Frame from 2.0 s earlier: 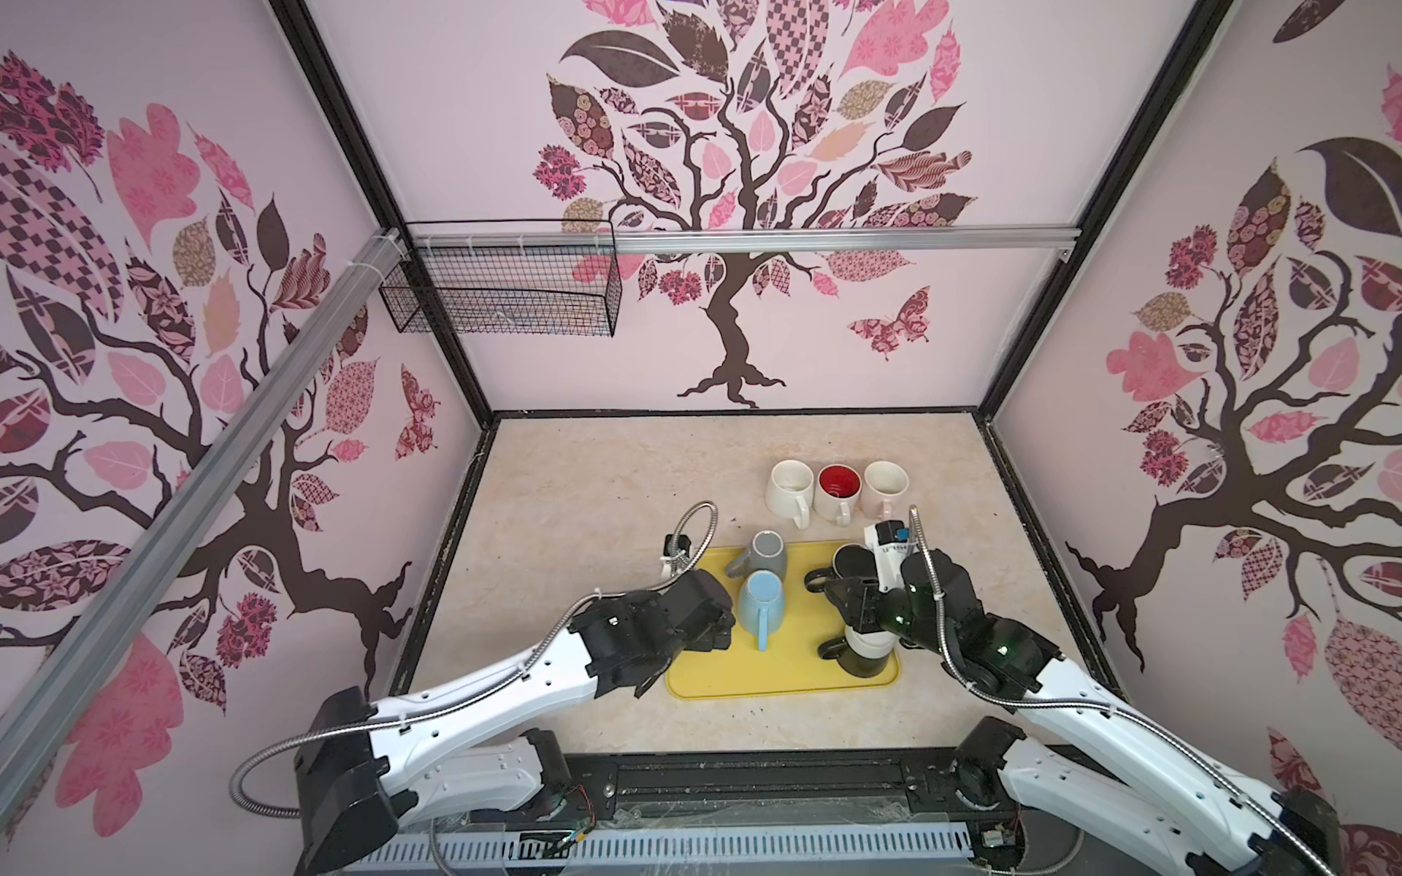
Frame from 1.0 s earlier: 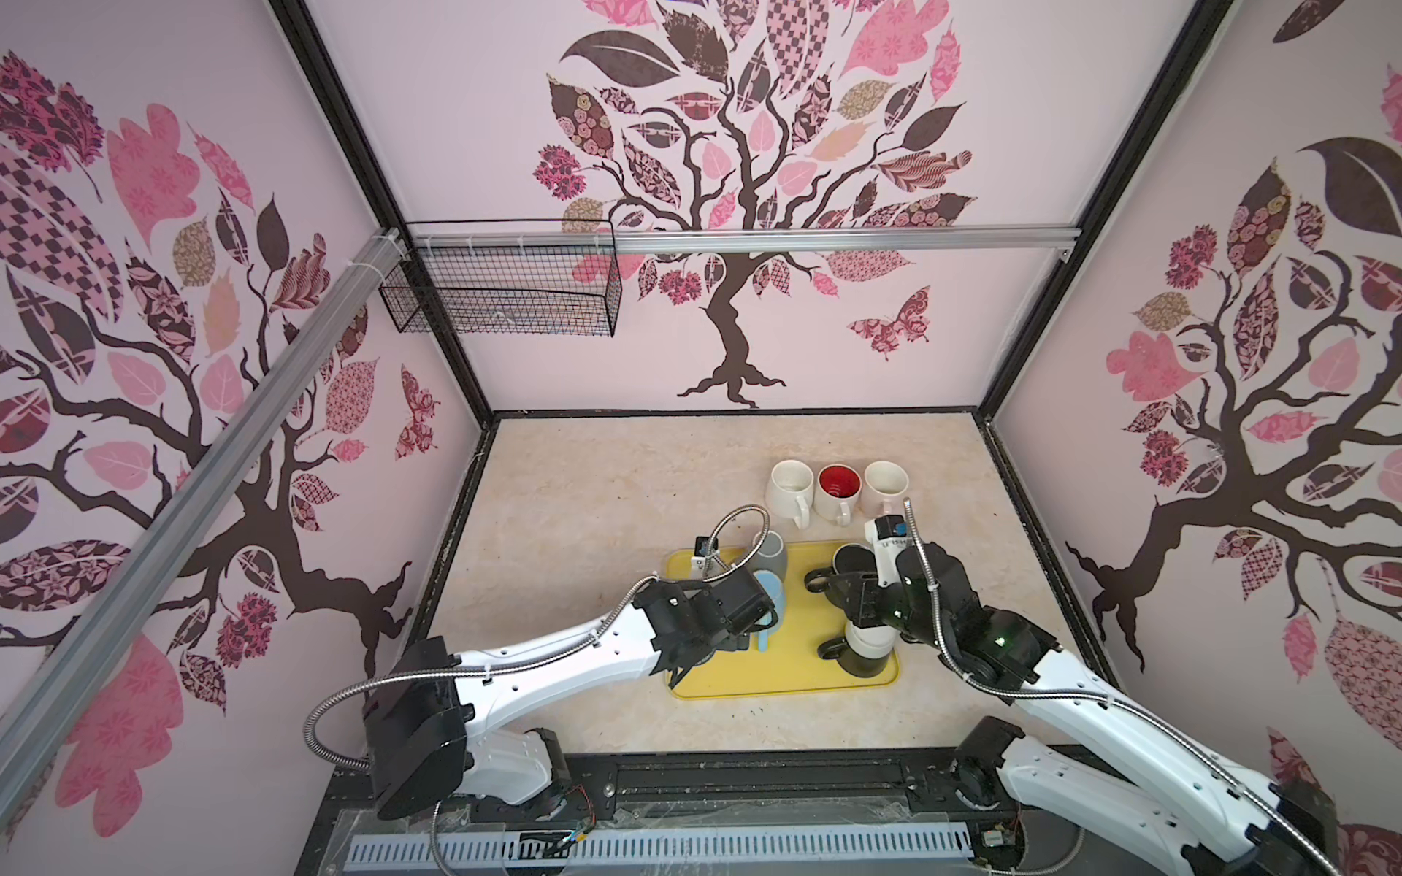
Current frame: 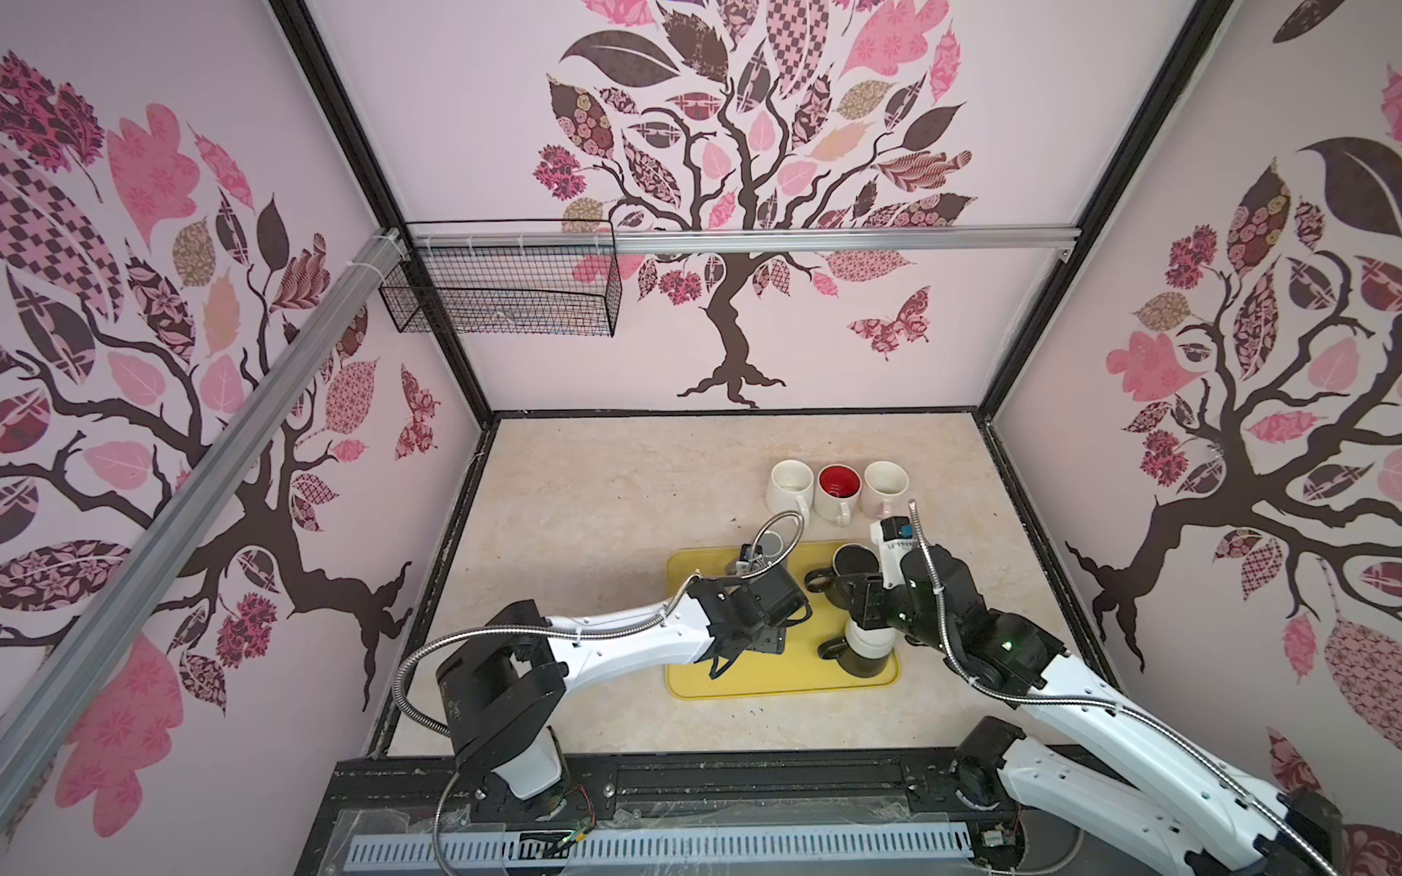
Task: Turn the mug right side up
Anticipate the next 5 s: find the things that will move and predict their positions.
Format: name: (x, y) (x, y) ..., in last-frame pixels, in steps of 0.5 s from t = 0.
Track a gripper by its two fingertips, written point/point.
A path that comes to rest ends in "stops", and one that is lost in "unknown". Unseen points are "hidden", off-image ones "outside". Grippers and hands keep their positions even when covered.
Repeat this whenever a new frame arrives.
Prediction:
light blue mug: hidden hidden hidden hidden hidden hidden hidden (737, 564) (734, 548) (748, 541) (758, 541)
left gripper: (751, 631)/(784, 633) (749, 629)/(778, 633) (753, 629)/(774, 633) (756, 629)/(771, 633) (758, 629)/(769, 633) (760, 631)/(771, 635) (752, 623)/(763, 627) (718, 593)/(729, 599) (719, 579)/(728, 586) (733, 574)/(741, 580) (747, 574)/(754, 580)
right gripper: (835, 591)/(846, 578) (837, 591)/(848, 578) (837, 591)/(848, 578) (837, 591)/(848, 578) (837, 591)/(848, 578) (837, 596)/(846, 583) (831, 600)/(840, 586) (813, 612)/(824, 604) (796, 608)/(807, 601) (788, 604)/(799, 595) (784, 598)/(797, 589)

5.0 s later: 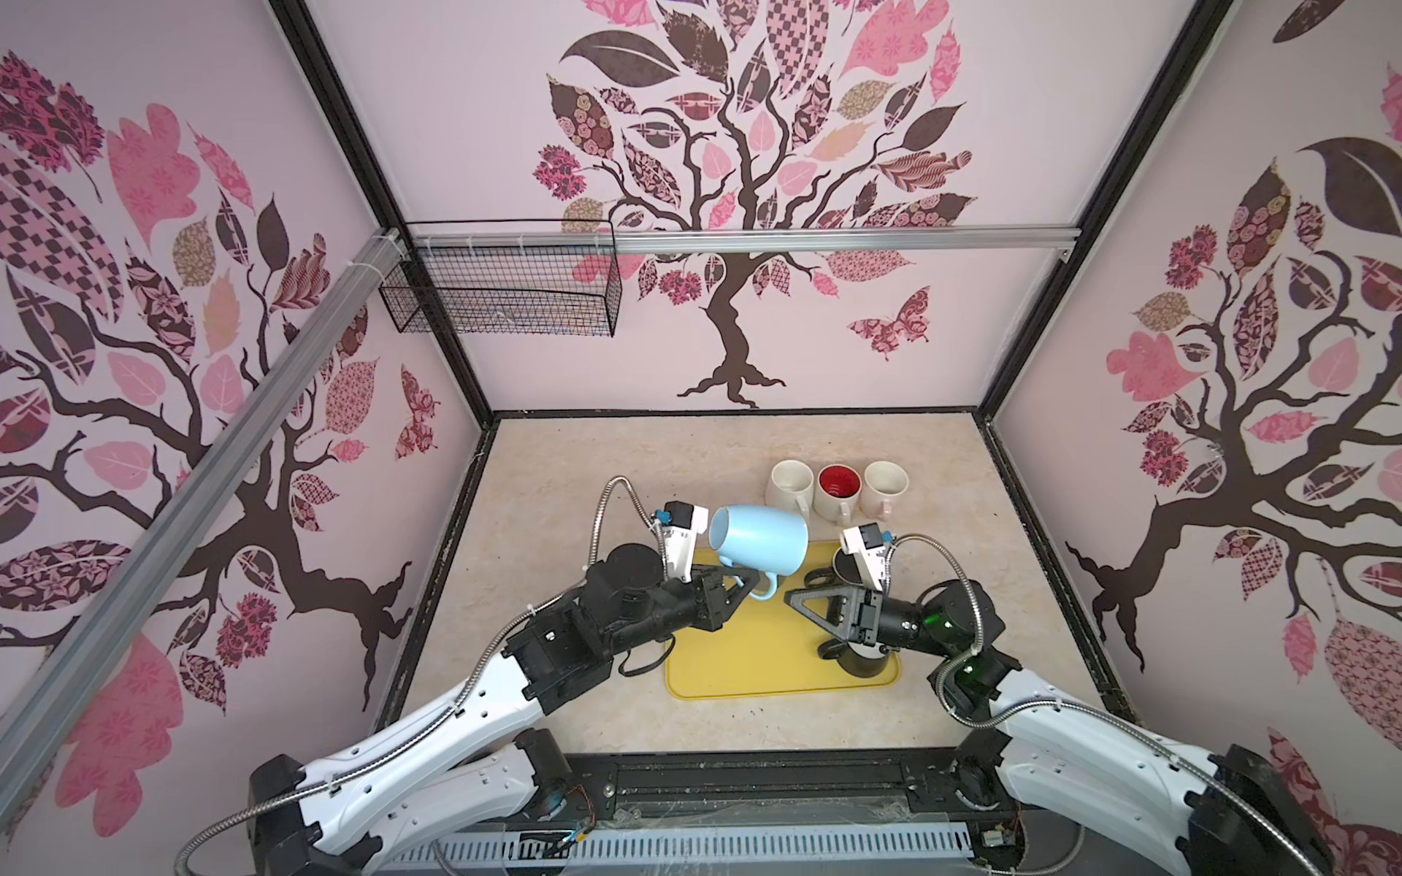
light blue mug: (758, 541) (762, 543) (766, 539) (768, 533) (759, 531) (740, 501) (744, 458) (743, 466) (741, 473) (747, 481) (745, 488)
left gripper: (747, 574)/(754, 580) (754, 574)/(760, 580) (757, 572)/(764, 579) (761, 566)/(768, 573) (751, 562)/(761, 572) (710, 567)/(716, 580) (671, 577)/(677, 589) stops
right gripper: (784, 598)/(797, 589) (780, 593)/(791, 585) (776, 588)/(787, 579) (774, 578)/(783, 569) (763, 573)/(771, 564) (750, 539)/(755, 532) (747, 492)/(753, 485) (741, 495)/(750, 488) (734, 495)/(743, 490) (744, 501)/(753, 497) (745, 508)/(754, 503)

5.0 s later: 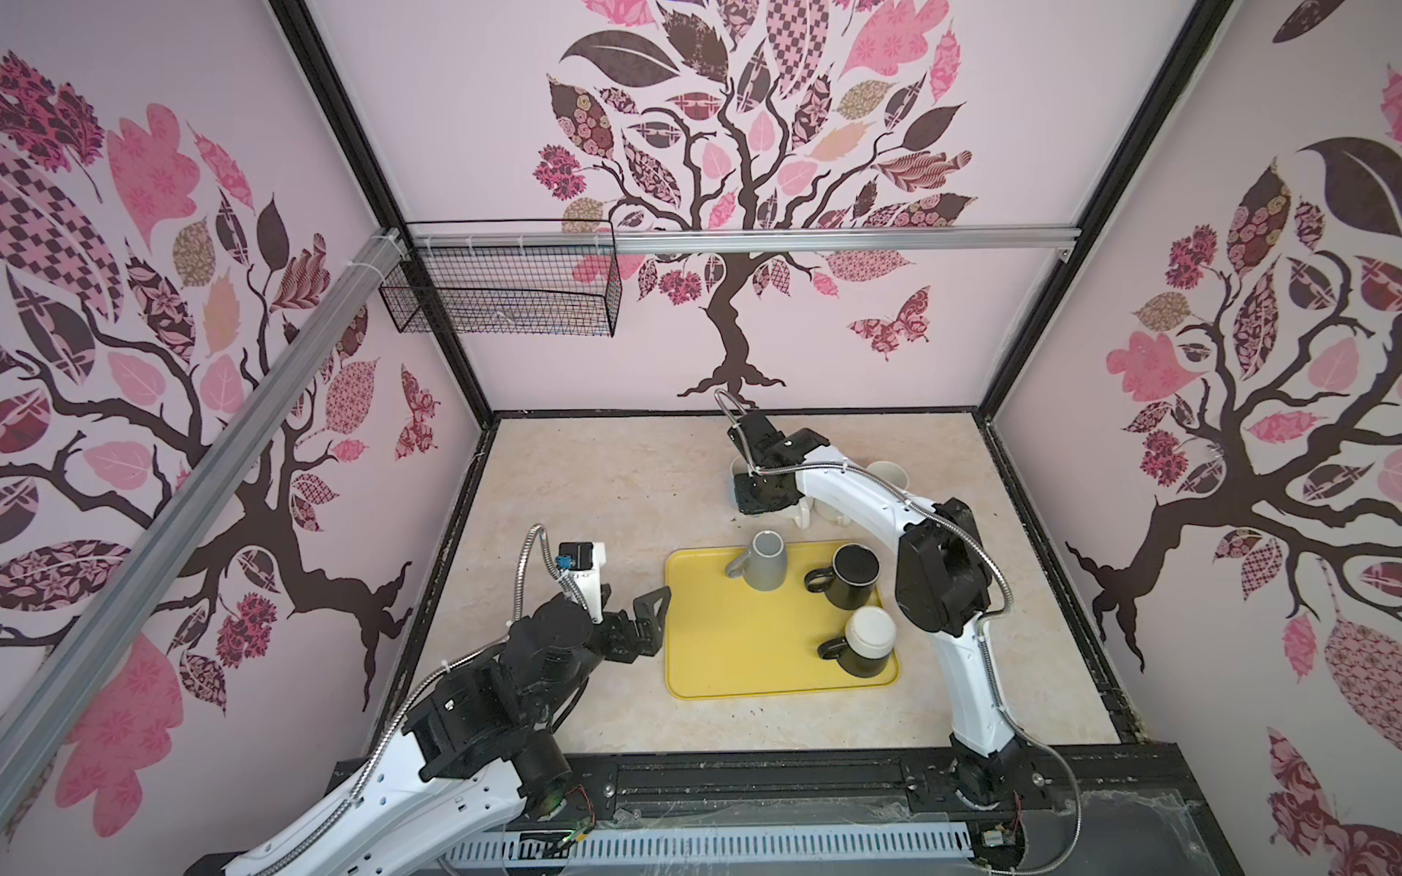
left gripper: (666, 587)/(670, 596) (668, 587)/(673, 596) (668, 587)/(673, 596) (675, 587)/(679, 598) (699, 587)/(703, 600) (713, 565)/(722, 575) (732, 565)/(740, 583) (731, 567)/(745, 585) (739, 567)/(756, 585) stops
right gripper: (745, 508)/(754, 504) (745, 508)/(754, 504) (738, 506)/(758, 502) (743, 506)/(762, 502) (789, 541)/(802, 528) (803, 565)/(816, 552) stops

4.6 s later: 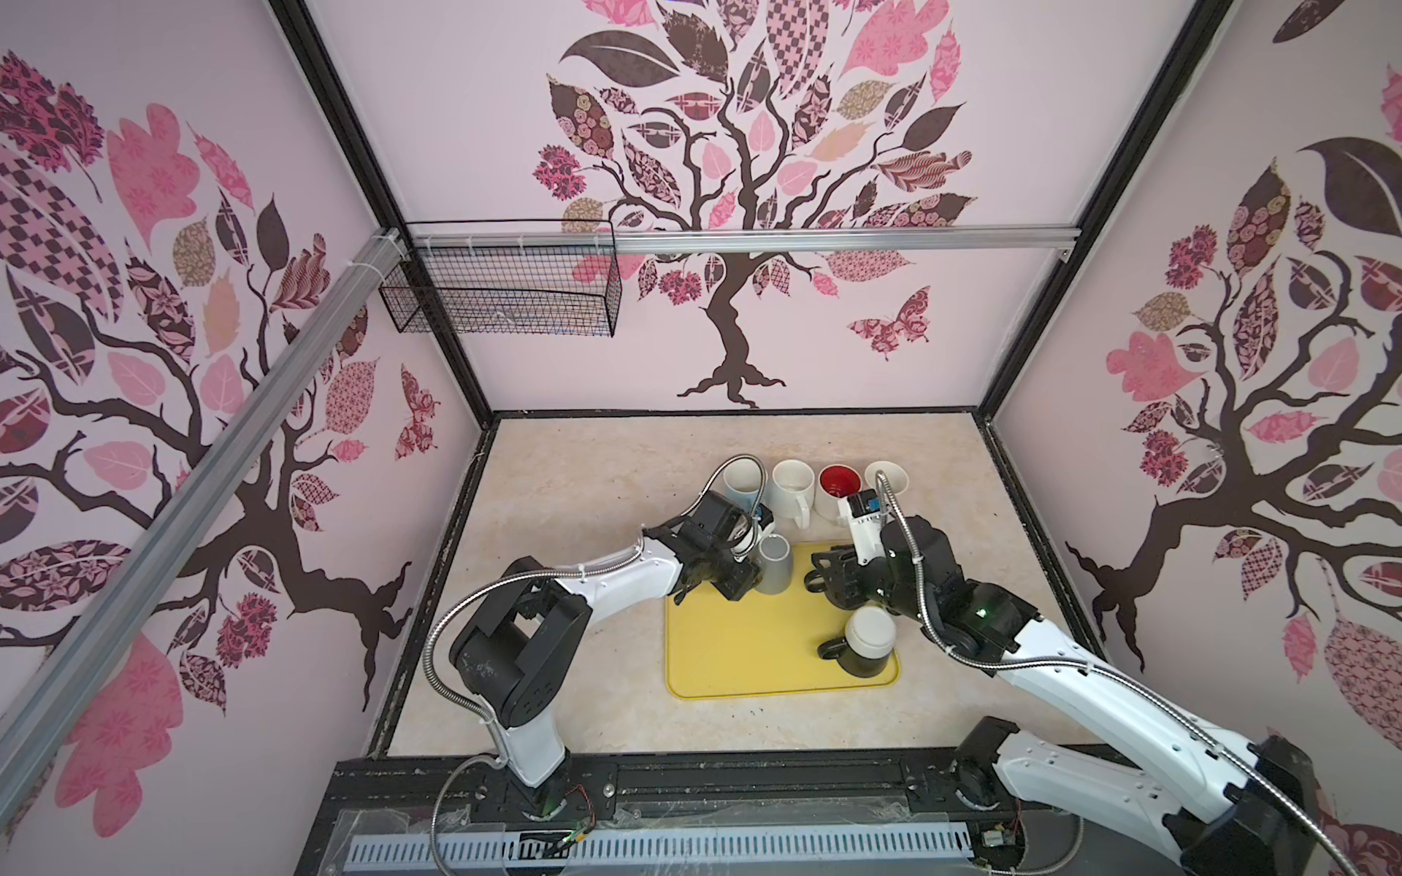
gray mug: (769, 563) (769, 561) (769, 559) (763, 552) (753, 541) (754, 523) (757, 512) (760, 509) (764, 504) stops
left gripper: (743, 569)/(754, 580) (743, 570)/(753, 579) (743, 571)/(752, 579) (738, 567)/(747, 574) (731, 560)/(740, 566) (732, 545)/(740, 552) (736, 537)/(743, 543) (742, 533)/(748, 540) (749, 531)/(755, 538) stops
right gripper: (810, 567)/(824, 554) (811, 567)/(825, 554) (812, 567)/(826, 554) (811, 572)/(824, 560) (807, 581)/(820, 570) (799, 591)/(811, 580) (791, 585)/(802, 576) (782, 571)/(794, 565) (774, 563)/(786, 556) (769, 551)/(780, 545) (765, 539)/(774, 532)

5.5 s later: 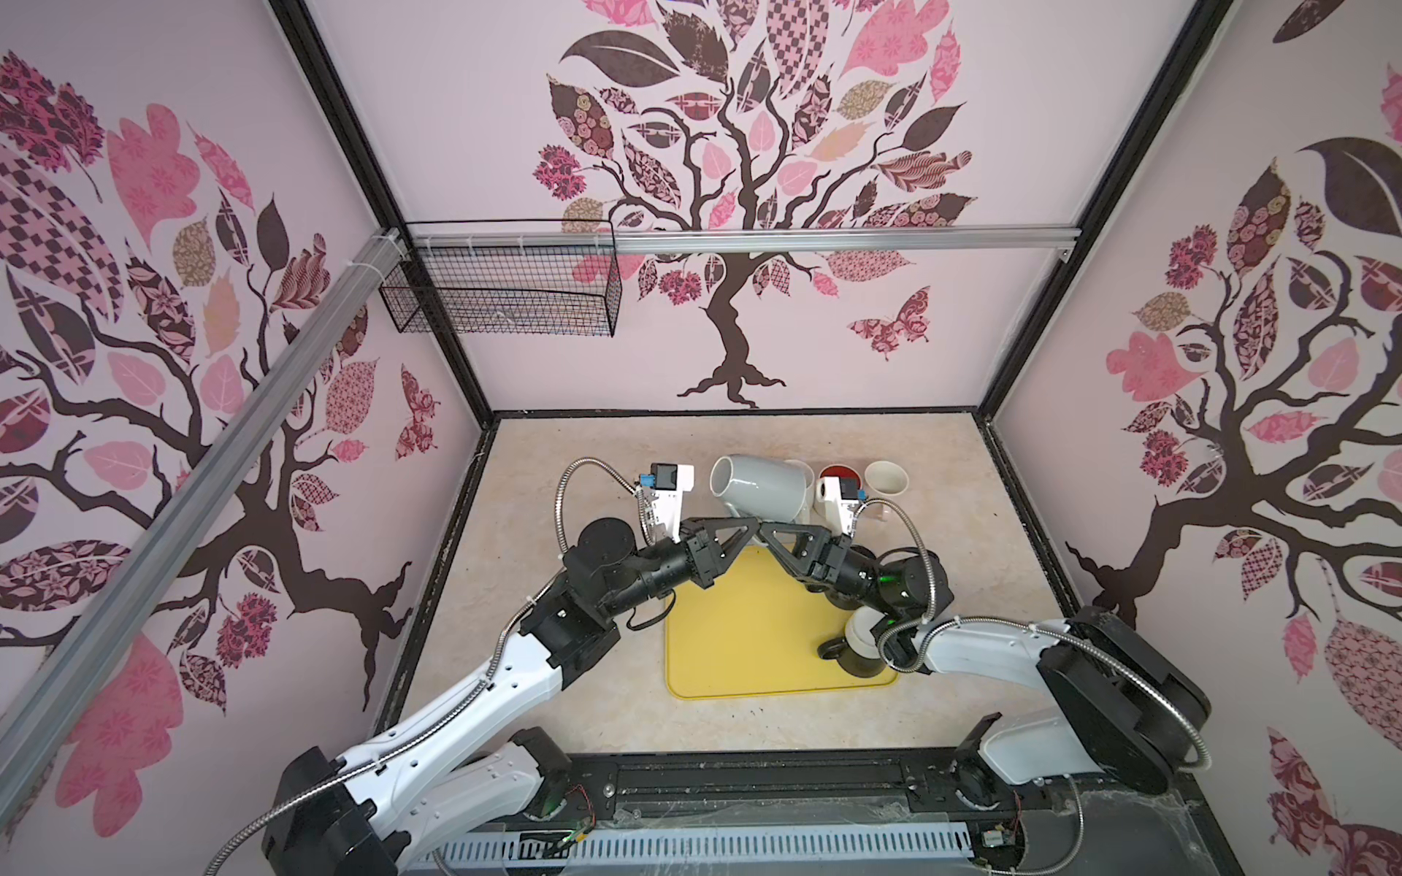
gray mug: (762, 488) (741, 480) (724, 460) (716, 454) (698, 470) (697, 481) (696, 489) stops
left gripper: (749, 519)/(754, 530) (715, 526)/(720, 537) (677, 548)/(682, 560) (668, 565)/(673, 576) (671, 571)/(676, 581) stops
right gripper: (758, 532)/(765, 523) (741, 519)/(748, 512) (728, 493)/(735, 486) (717, 484)/(724, 478) (696, 498)/(705, 492) (694, 508)/(703, 503) (694, 514)/(703, 510) (694, 517)/(704, 512) (690, 517)/(710, 512) (696, 519)/(715, 512) (701, 521)/(719, 512)

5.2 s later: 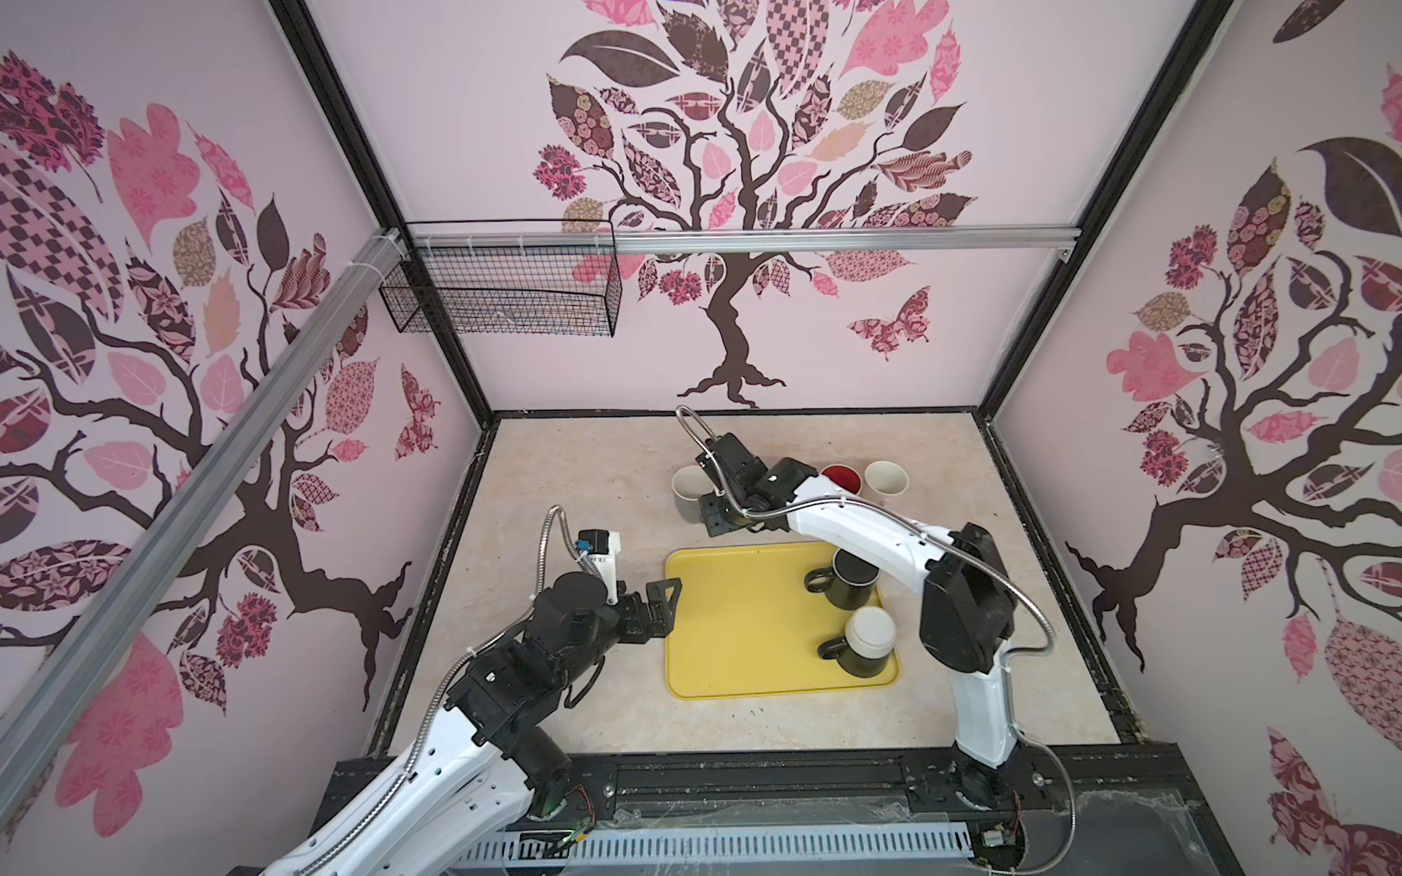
left gripper: (677, 578)/(681, 589) (722, 613)/(731, 624) (773, 643)/(786, 656) (811, 642)/(825, 661) (821, 640)/(836, 658) (791, 622)/(806, 633) (751, 615)/(767, 624) (729, 611)/(745, 615) (721, 607)/(736, 611) (711, 608)/(726, 609) (703, 609)/(719, 607)
right gripper: (703, 521)/(721, 512) (773, 563)/(788, 551) (840, 607)/(851, 592) (864, 618)/(871, 602) (864, 618)/(872, 604) (846, 626)/(856, 615) (824, 639)/(835, 629) (817, 637)/(826, 626) (797, 637)/(797, 613) (806, 649)/(802, 628) (813, 659)/(806, 639)

